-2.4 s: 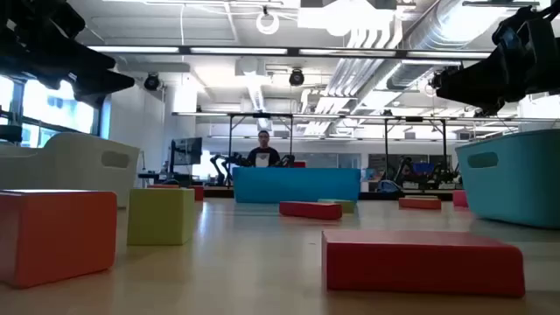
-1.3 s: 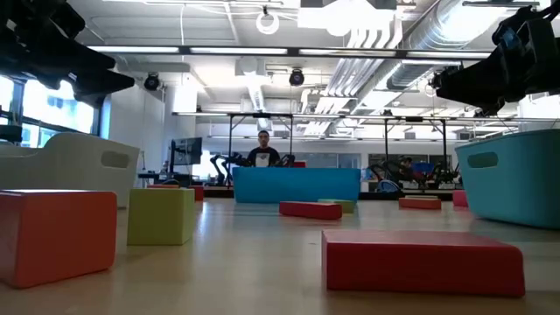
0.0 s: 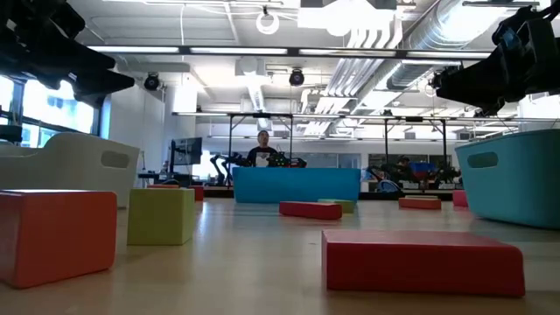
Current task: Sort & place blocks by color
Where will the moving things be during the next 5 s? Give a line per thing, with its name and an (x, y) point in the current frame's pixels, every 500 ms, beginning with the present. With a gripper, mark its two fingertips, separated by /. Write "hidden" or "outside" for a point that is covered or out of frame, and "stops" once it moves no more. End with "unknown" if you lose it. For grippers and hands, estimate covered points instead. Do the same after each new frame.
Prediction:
robot's left gripper: (134, 83)/(116, 66) (134, 83)/(116, 66) (134, 83)/(116, 66) (134, 83)/(116, 66) (134, 83)/(116, 66) (134, 83)/(116, 66) (135, 83)/(118, 67) (142, 73)/(133, 52) (143, 70)/(133, 49) (143, 61)/(134, 38) (144, 59)/(134, 36)
robot's right gripper: (440, 84)/(436, 93) (440, 84)/(436, 93) (440, 84)/(436, 93) (440, 83)/(436, 92) (438, 58)/(434, 74) (452, 6)/(450, 25) outside/(461, 10) outside outside outside (378, 4)/(386, 10)

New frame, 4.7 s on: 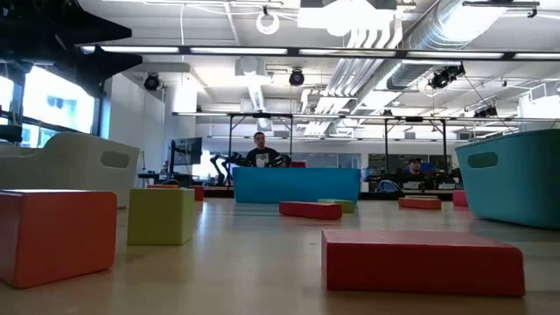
flat orange block: (420, 203) (420, 203) (420, 203) (420, 203) (420, 203) (420, 203) (420, 203) (421, 192) (419, 133) (464, 81) (534, 74)
robot's left gripper: (144, 59)/(134, 36) (144, 61)/(137, 39) (145, 63)/(139, 41) (145, 63)/(139, 41) (145, 63)/(139, 41) (145, 63)/(139, 41) (145, 66)/(140, 41) (143, 75)/(144, 49) (143, 75)/(144, 51) stops
robot's right gripper: outside (383, 38)/(391, 43) (394, 93)/(409, 100) (396, 146)/(411, 151) (407, 183)/(421, 184) (411, 201)/(424, 200) (417, 208)/(425, 207) (420, 193)/(426, 193) (409, 132)/(416, 135) (464, 79)/(473, 86) (543, 86)/(553, 89)

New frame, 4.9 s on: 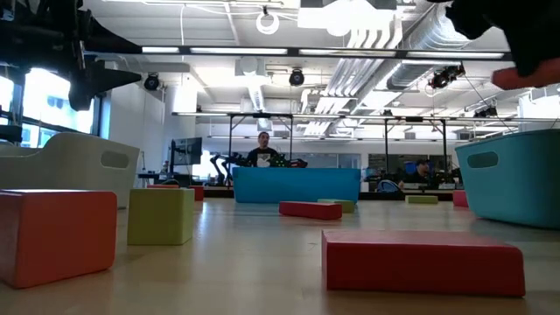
robot's left gripper: (143, 77)/(144, 53) (143, 78)/(144, 54) (143, 78)/(144, 54) (141, 61)/(141, 39) (135, 61)/(141, 45) (141, 80)/(153, 68) (142, 111)/(153, 102) (140, 138)/(151, 135) (135, 163)/(137, 164) (131, 177)/(124, 181) (139, 181)/(127, 184)
robot's right gripper: (531, 80)/(541, 84) (556, 133)/outside outside outside (495, 119)/(513, 112) (394, 76)/(407, 75) (369, 65)/(375, 65) (366, 71)/(371, 71) (362, 71)/(367, 73) (359, 71)/(366, 73) (355, 70)/(362, 72)

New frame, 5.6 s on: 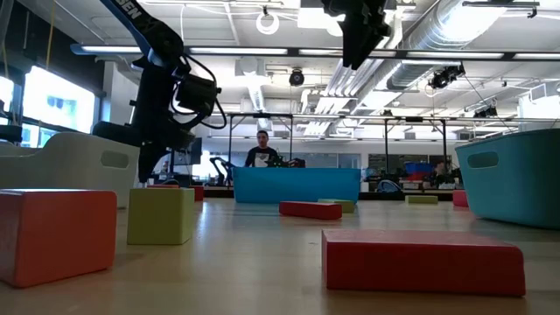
white plastic basket: (66, 173) (66, 173) (67, 166) (72, 154) (72, 154) (72, 154) (72, 154) (72, 154) (72, 154) (70, 150) (68, 158)
robot's left gripper: (142, 181)/(125, 183) (146, 183)/(130, 185) (147, 195)/(133, 200) (151, 196)/(137, 201) (144, 203)/(138, 204) (165, 178)/(161, 179) (146, 128)/(144, 127) (109, 119)/(107, 115) (87, 118)/(82, 112) (67, 107)/(61, 98) (59, 99)/(51, 88)

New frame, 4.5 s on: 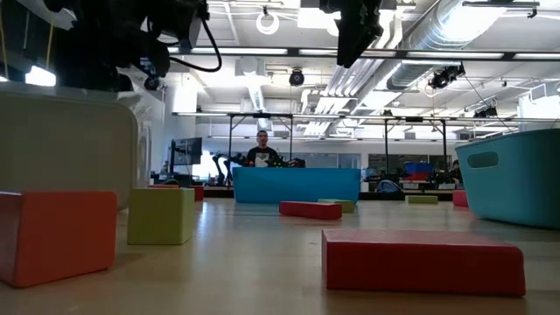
white plastic basket: (70, 150) (68, 158) (66, 166) (65, 171) (65, 171) (65, 171) (69, 173) (74, 174) stops
robot's left gripper: (67, 107)/(61, 98) (59, 99)/(51, 88) (61, 106)/(50, 93) (66, 133)/(47, 116) (49, 129)/(22, 99) outside (20, 168)/outside (43, 163)/(25, 161) (47, 155)/(28, 155) (38, 151)/(19, 148) (73, 113)/(61, 105)

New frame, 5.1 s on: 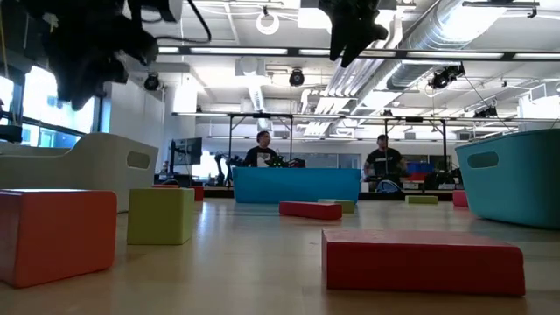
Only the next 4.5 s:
robot's left gripper: (79, 108)/(68, 100) (159, 75)/(157, 67) (174, 73)/(175, 65) (180, 79)/(186, 71) (177, 83)/(185, 77) (175, 85)/(184, 79) (175, 85)/(184, 79) (175, 85)/(184, 79) (181, 82)/(190, 76) (182, 81)/(191, 75)
robot's right gripper: (332, 61)/(342, 67) (334, 70)/(349, 78) (328, 88)/(344, 93) (348, 106)/(360, 106) (397, 132)/(407, 128) (423, 151)/(437, 148) (447, 176)/(463, 173) (456, 185)/(473, 180) (456, 190)/(474, 186) (465, 203)/(482, 198)

